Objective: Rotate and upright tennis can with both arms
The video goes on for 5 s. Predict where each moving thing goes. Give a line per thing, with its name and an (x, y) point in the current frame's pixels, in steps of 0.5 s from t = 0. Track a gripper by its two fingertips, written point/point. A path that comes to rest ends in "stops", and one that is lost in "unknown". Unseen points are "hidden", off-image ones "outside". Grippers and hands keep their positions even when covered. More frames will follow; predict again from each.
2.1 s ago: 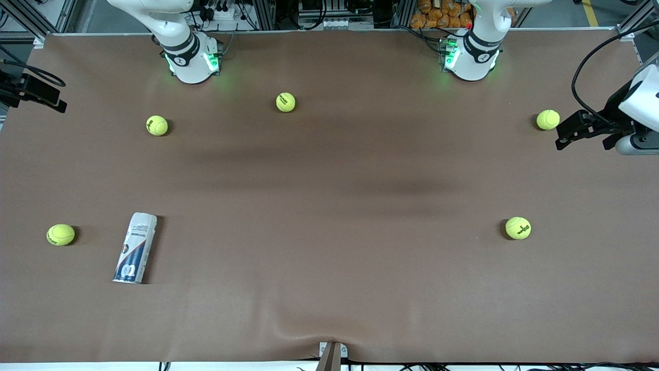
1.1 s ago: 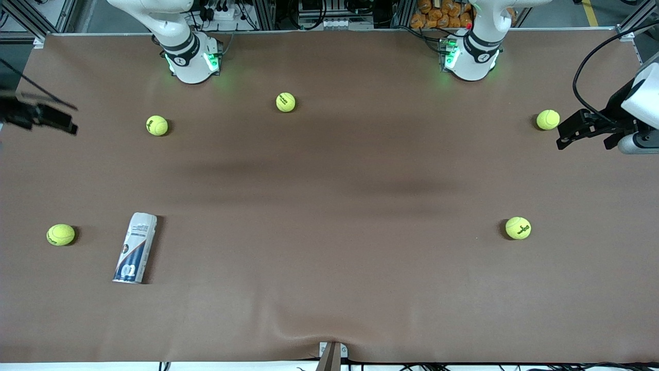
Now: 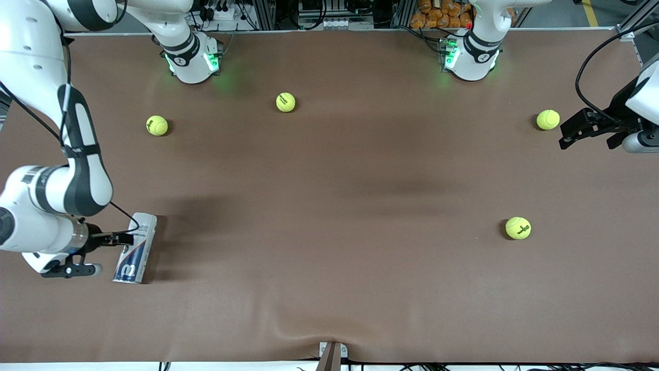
white and blue tennis can: (135, 248) (135, 248) (135, 248) (135, 248) (134, 251) (151, 253) (214, 243) (300, 216) (336, 194) (337, 200) (337, 212)
robot's right gripper: (99, 244)/(130, 242) (120, 245)/(147, 245) (123, 244)/(149, 243) (125, 243)/(151, 241) (128, 245)/(149, 242) (134, 255)/(158, 248) (198, 246)/(221, 229) (290, 217)/(305, 195) (328, 208)/(330, 185) (334, 213)/(330, 194) (337, 216)/(332, 192)

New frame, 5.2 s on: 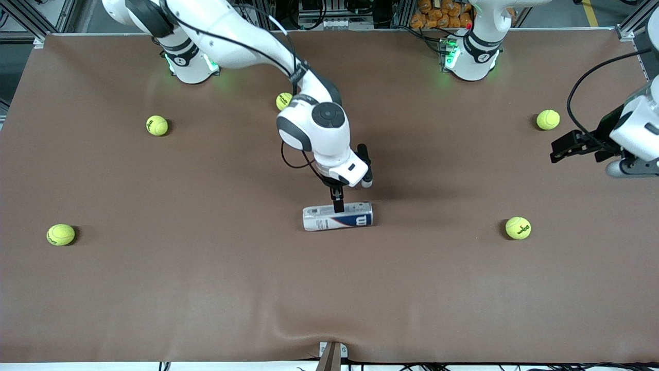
white and blue tennis can: (338, 216) (339, 229) (339, 234) stops
robot's left gripper: (553, 160)/(594, 159) (531, 178)/(565, 179) (500, 207)/(521, 206) (467, 234)/(478, 232) (432, 239)/(446, 239) (406, 238)/(418, 240) (388, 233)/(398, 234) (365, 227)/(376, 229) (363, 228)/(369, 230) (362, 233)/(363, 233) (348, 230)/(349, 230)
robot's right gripper: (339, 210)/(335, 185) (308, 213)/(314, 184) (240, 231)/(262, 203) (172, 240)/(202, 218) (125, 223)/(160, 205) (74, 189)/(112, 174) (30, 159)/(70, 149) (9, 117)/(54, 112) (3, 109)/(45, 107) (5, 95)/(48, 101) outside/(41, 102)

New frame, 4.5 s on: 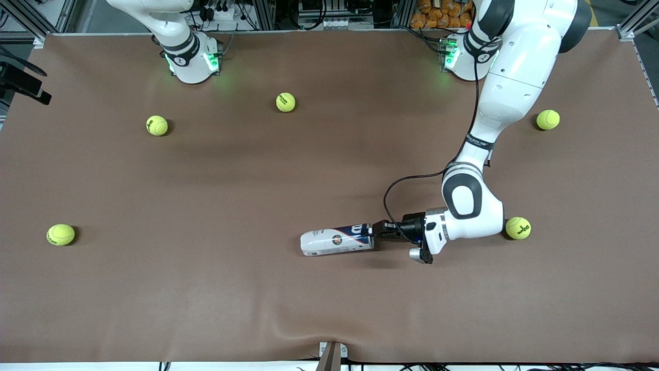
white and blue tennis can: (337, 240) (335, 236) (334, 225) (336, 197) (339, 173) (337, 167) (334, 166) (331, 166) stops
robot's left gripper: (361, 233)/(362, 234) (347, 230)/(348, 230) (340, 218)/(342, 218) (327, 183)/(329, 182) (333, 162)/(335, 161) (325, 157)/(326, 157) (322, 157)/(324, 156) (320, 159)/(322, 159) (317, 162)/(320, 161) (313, 165)/(323, 160) (308, 167)/(325, 159)

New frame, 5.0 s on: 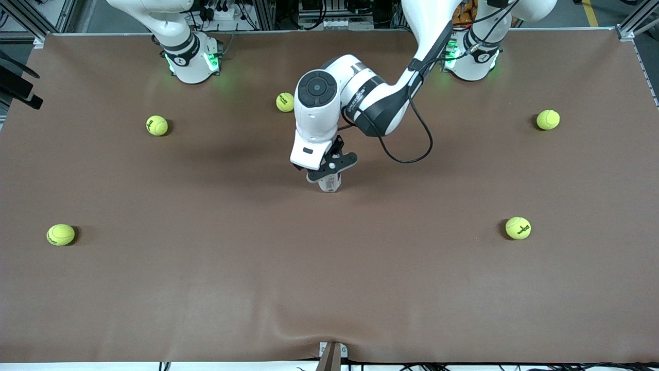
robot's left gripper: (308, 167)/(325, 159) (312, 166)/(342, 154) (349, 171)/(384, 158) (401, 195)/(437, 182) (437, 209)/(475, 199) (470, 218)/(508, 210) (518, 197)/(557, 191) (538, 152)/(581, 147) (536, 137)/(579, 133) (564, 144)/(608, 140) (564, 142)/(609, 142)

